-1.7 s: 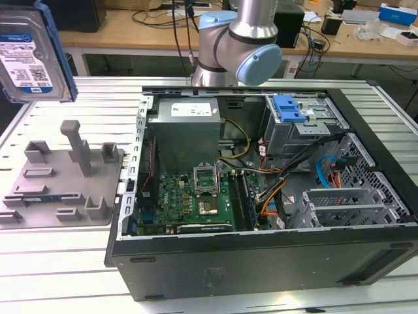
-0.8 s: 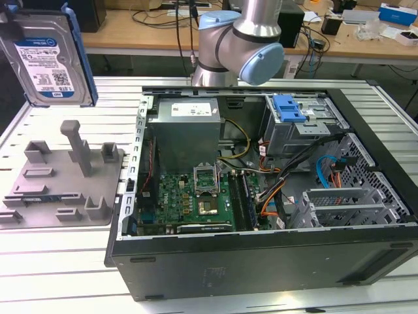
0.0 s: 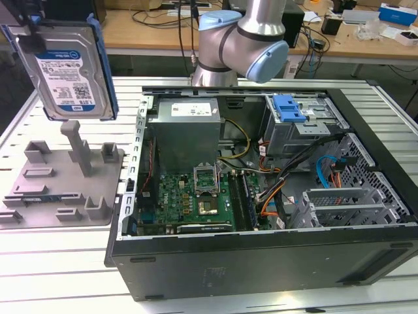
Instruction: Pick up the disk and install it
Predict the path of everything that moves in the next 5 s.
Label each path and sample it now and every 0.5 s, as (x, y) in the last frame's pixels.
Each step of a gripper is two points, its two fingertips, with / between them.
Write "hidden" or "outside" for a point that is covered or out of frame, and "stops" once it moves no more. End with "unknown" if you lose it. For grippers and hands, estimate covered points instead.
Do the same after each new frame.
hard disk in blue caddy: (65, 72) (81, 78) (96, 83) (112, 89) (128, 95) (148, 100) (168, 106) (192, 112) (216, 118) (244, 125) (278, 131)
gripper: (42, 41)/(35, 50) (57, 46)/(50, 56) (73, 51)/(67, 61) (88, 56)/(83, 67) (106, 61)/(101, 73) (126, 67)/(123, 79) (148, 73)/(146, 86) (168, 78)/(168, 91) (193, 84)/(194, 98) (223, 90)/(226, 105) (257, 96)/(262, 111)

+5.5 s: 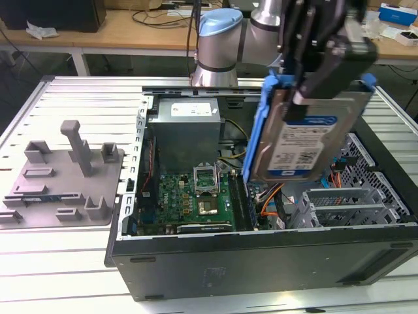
hard disk in blue caddy: (304, 133) (326, 135) (353, 137) (368, 137) (374, 137) (374, 137) (374, 137) (381, 138) (385, 138) stops
gripper: (285, 99)/(293, 114) (310, 100)/(319, 116) (331, 101)/(342, 117) (358, 102)/(370, 118) (363, 102)/(375, 118) (363, 103)/(375, 118) (363, 103)/(375, 118) (364, 103)/(377, 118) (375, 103)/(388, 118) stops

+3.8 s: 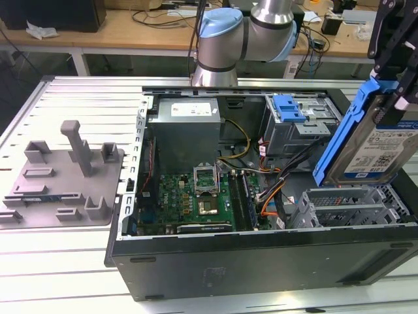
hard disk in blue caddy: (385, 138) (385, 139) (386, 140) (386, 140) (387, 141) (387, 142) (386, 144) (384, 145) (384, 147) stops
gripper: (373, 103)/(386, 118) (375, 103)/(388, 119) (375, 104)/(388, 119) (375, 105)/(388, 121) (375, 106)/(389, 122) (374, 108)/(388, 123) (373, 110)/(387, 125) (372, 111)/(385, 127) (371, 113)/(385, 128) stops

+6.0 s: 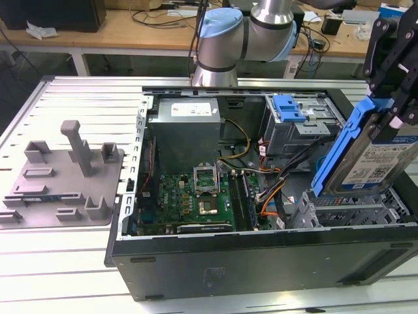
hard disk in blue caddy: (381, 152) (380, 153) (380, 154) (378, 156) (377, 158) (377, 159) (376, 160) (374, 163) (373, 165) (371, 167) (369, 169)
gripper: (369, 118)/(382, 134) (368, 120)/(381, 136) (368, 122)/(381, 138) (367, 123)/(380, 139) (366, 125)/(379, 141) (365, 126)/(378, 142) (365, 128)/(377, 144) (363, 131)/(375, 147) (362, 133)/(373, 149) (360, 136)/(372, 151) (359, 138)/(370, 154)

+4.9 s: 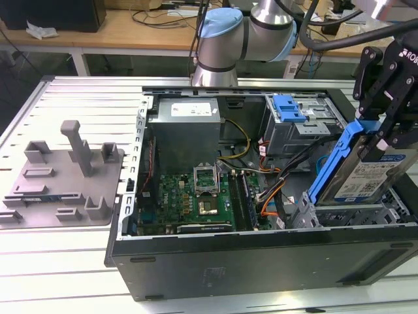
hard disk in blue caddy: (370, 169) (368, 172) (366, 175) (364, 178) (361, 183) (348, 197) (333, 215) stops
gripper: (359, 138)/(370, 154) (357, 141)/(369, 157) (355, 145)/(366, 161) (353, 149)/(364, 165) (351, 154)/(361, 170) (349, 155)/(361, 174) (348, 153)/(363, 177) (348, 153)/(363, 177) (348, 153)/(363, 177) (348, 153)/(363, 177) (345, 150)/(361, 171)

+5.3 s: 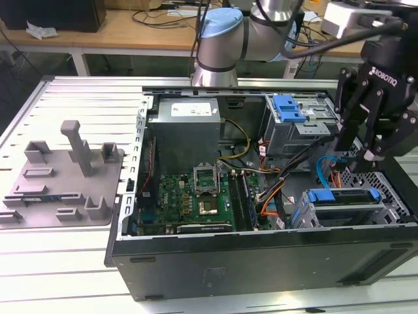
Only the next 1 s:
gripper: (344, 149)/(361, 168) (341, 144)/(358, 161) (340, 142)/(357, 157)

